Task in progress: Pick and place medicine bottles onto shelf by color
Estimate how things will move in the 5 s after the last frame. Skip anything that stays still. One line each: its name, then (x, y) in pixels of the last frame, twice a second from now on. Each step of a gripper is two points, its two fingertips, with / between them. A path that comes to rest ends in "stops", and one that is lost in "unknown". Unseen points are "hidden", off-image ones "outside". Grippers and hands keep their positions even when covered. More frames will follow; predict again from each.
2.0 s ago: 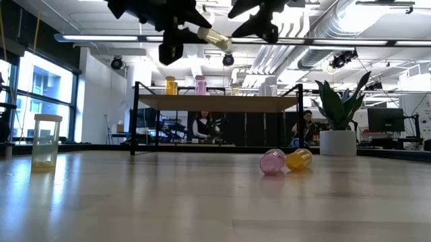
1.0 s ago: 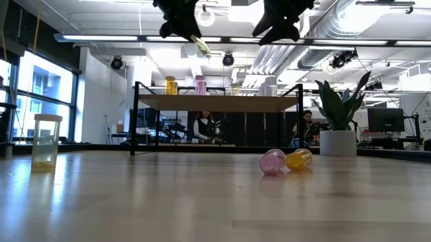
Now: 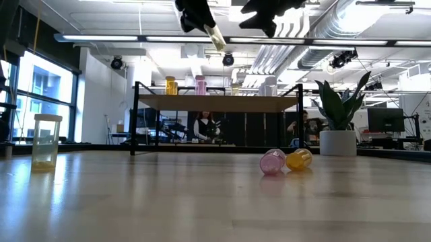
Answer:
pale yellow medicine bottle: (215, 37) (218, 30) (227, 25) (231, 22) (233, 21) hidden hidden hidden hidden hidden hidden
robot's left gripper: (212, 33)/(212, 27) (213, 28)/(212, 22) (224, 20)/(224, 14) (226, 19)/(226, 12) (224, 21)/(225, 12) (214, 10)/(217, 1) outside outside outside outside outside
robot's right gripper: (241, 15)/(240, 27) (227, 22)/(224, 34) (230, 20)/(226, 33) (229, 25)/(228, 30) (228, 28)/(228, 34) (239, 13)/(239, 18) outside outside stops

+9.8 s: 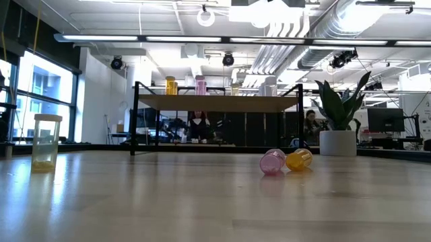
pale yellow medicine bottle: hidden hidden hidden hidden hidden (240, 1) (244, 6) (246, 10) stops
robot's left gripper: outside outside outside outside outside outside (251, 12)/(252, 7) (253, 11)/(255, 6) (253, 11)/(254, 7) (252, 13)/(254, 9) (249, 19)/(252, 12)
robot's right gripper: outside outside outside outside outside outside outside outside/(248, 7) stops

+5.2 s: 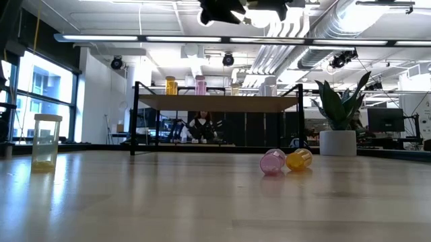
pale yellow medicine bottle: (246, 13) (242, 31) (237, 49) (234, 62) (234, 71) (233, 79) (233, 76) (235, 86) stops
robot's left gripper: (240, 21)/(244, 14) outside outside outside (186, 11)/outside stops
robot's right gripper: (247, 1)/(247, 7) (249, 10)/(250, 15) (233, 43)/(235, 46) (232, 57)/(236, 61) (233, 59)/(237, 62) (231, 72)/(234, 74) (229, 63)/(232, 65) (229, 79)/(232, 81) (232, 82)/(235, 83) stops

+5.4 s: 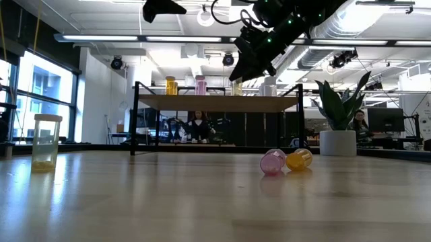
orange medicine bottle: (299, 160) (299, 160) (299, 160) (299, 160) (299, 160) (299, 160) (299, 160) (299, 160) (299, 160) (299, 159) (309, 161)
robot's left gripper: (186, 12)/outside (186, 12)/outside (178, 17)/(181, 4) (158, 16)/(157, 1) (133, 40)/(130, 22) (99, 38)/(87, 15) (60, 31)/(32, 4) stops
robot's right gripper: (230, 80)/(236, 83) (232, 68)/(237, 72) (242, 39)/(247, 45) (248, 26)/(254, 37) (267, 39)/(278, 52) (279, 53)/(293, 67) (278, 56)/(293, 69) (282, 96)/(302, 105) (290, 139)/(312, 145) (291, 154)/(314, 160) (296, 162)/(320, 166)

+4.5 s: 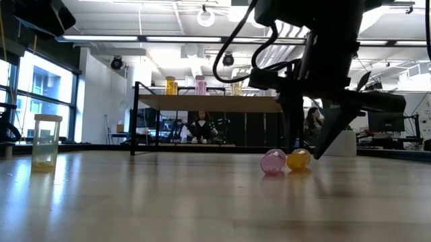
orange medicine bottle: (299, 159) (309, 161) (310, 161) (285, 137) (218, 71) (164, 32) (164, 35) (168, 41) (172, 45) stops
robot's left gripper: (60, 34)/(32, 7) (60, 34)/(32, 7) (58, 33)/(29, 6) (58, 9)/outside (91, 15)/outside (116, 26)/(106, 1) (139, 32)/(134, 11) (151, 31)/(147, 15) (165, 48)/(162, 35) (171, 44)/(169, 31) (169, 43)/(169, 35)
robot's right gripper: (291, 154)/(314, 160) (296, 162)/(320, 166) (307, 165)/(320, 167) (289, 147)/(299, 149) (217, 73)/(225, 78) (168, 35)/(172, 43) (167, 37)/(169, 44) (172, 45)/(174, 50) (176, 51)/(178, 55) stops

